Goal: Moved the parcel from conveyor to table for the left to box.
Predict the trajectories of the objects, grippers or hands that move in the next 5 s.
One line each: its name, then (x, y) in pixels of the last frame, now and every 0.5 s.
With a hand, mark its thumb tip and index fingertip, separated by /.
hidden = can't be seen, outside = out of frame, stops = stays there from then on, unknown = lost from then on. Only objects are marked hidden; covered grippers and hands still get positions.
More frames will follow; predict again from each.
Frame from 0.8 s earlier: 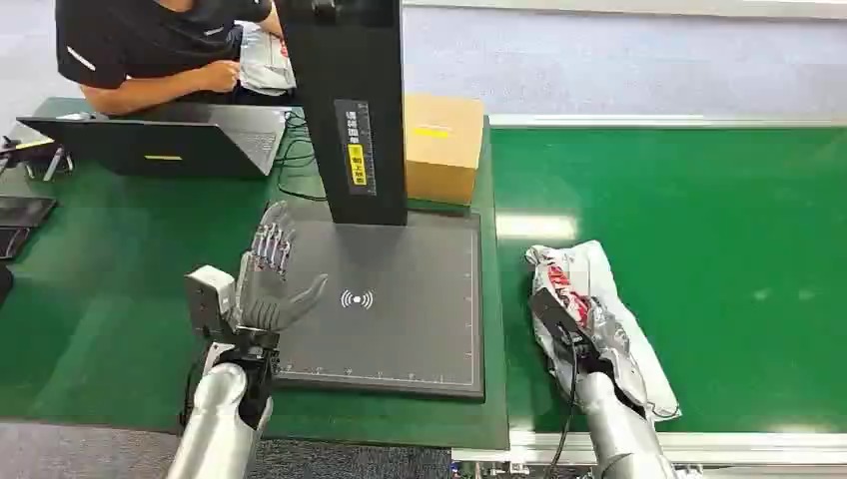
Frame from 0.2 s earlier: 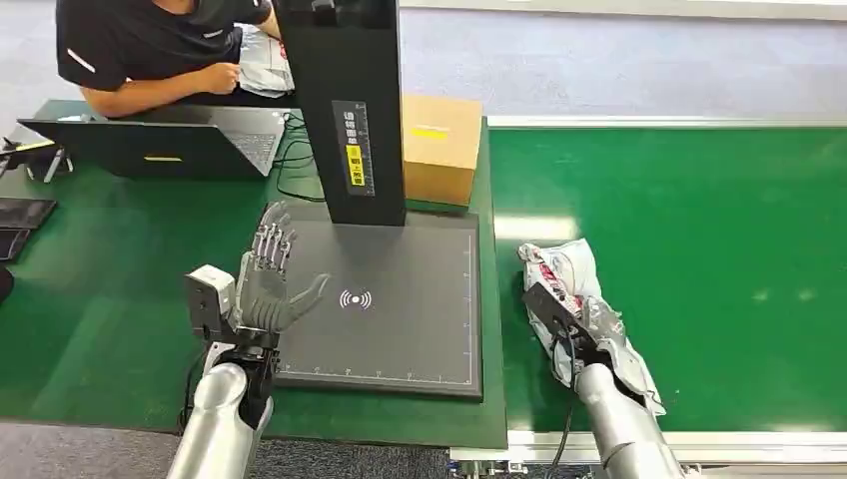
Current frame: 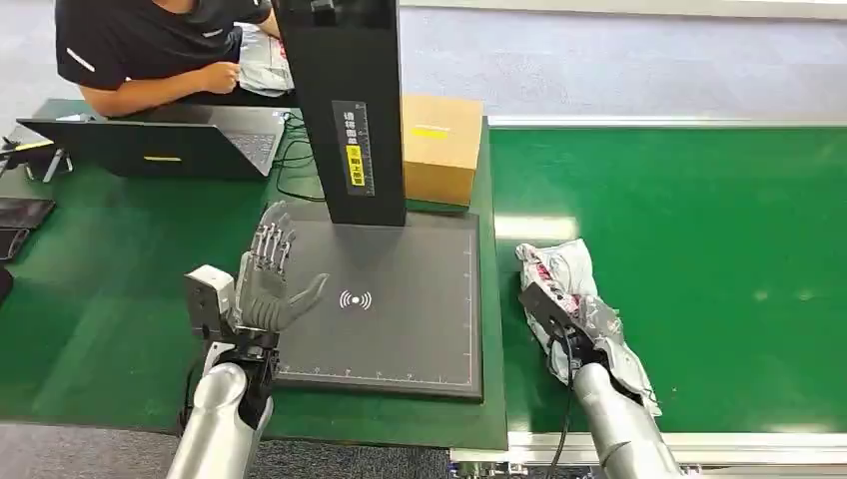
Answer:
white plastic parcel with red print: (582, 324) (619, 245) (606, 218) (571, 206) (467, 246) (446, 258) (425, 270) (407, 282) (397, 282) stops
left robot hand: (326, 275)/(283, 202) (316, 271)/(273, 200) (318, 266)/(274, 195) (320, 261)/(276, 189) (323, 260)/(281, 184) (324, 261)/(281, 185) (324, 263)/(282, 185) (326, 263)/(283, 184) (307, 264)/(261, 184) (304, 269)/(257, 185) (359, 298)/(323, 200)
right robot hand: (541, 294)/(562, 290) (603, 259)/(635, 245) (584, 253)/(619, 229) (548, 255)/(579, 224) (467, 285)/(464, 258) (445, 291)/(437, 266) (423, 298)/(409, 274) (410, 313)/(382, 279) (397, 307)/(393, 232) (400, 304)/(422, 198) (424, 310)/(450, 200)

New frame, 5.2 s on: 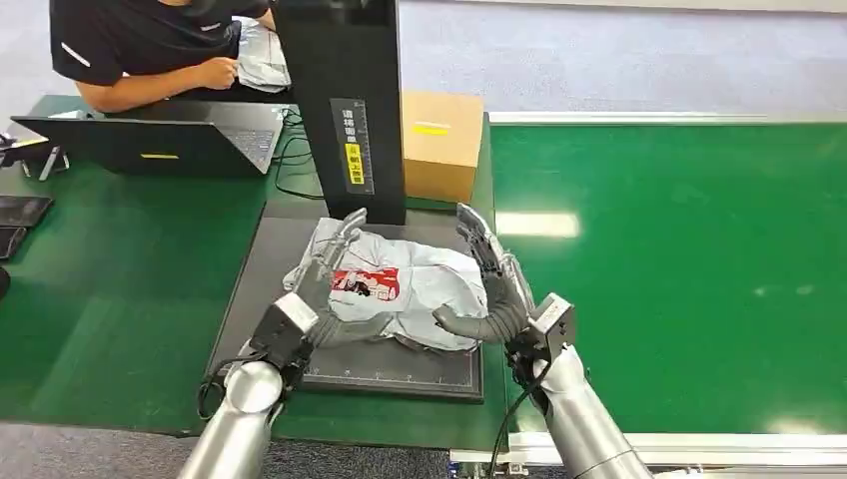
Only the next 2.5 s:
white plastic parcel with red print: (394, 284) (396, 286) (381, 277) (376, 279) (365, 291) (290, 275)
left robot hand: (392, 316)/(364, 210) (425, 348)/(420, 251) (403, 327)/(385, 240) (384, 322)/(375, 269) (375, 324)/(369, 275) (306, 307)/(281, 253)
right robot hand: (435, 314)/(459, 205) (449, 308)/(476, 205) (453, 309)/(482, 210) (451, 311)/(482, 210) (453, 310)/(482, 210) (457, 307)/(490, 212)

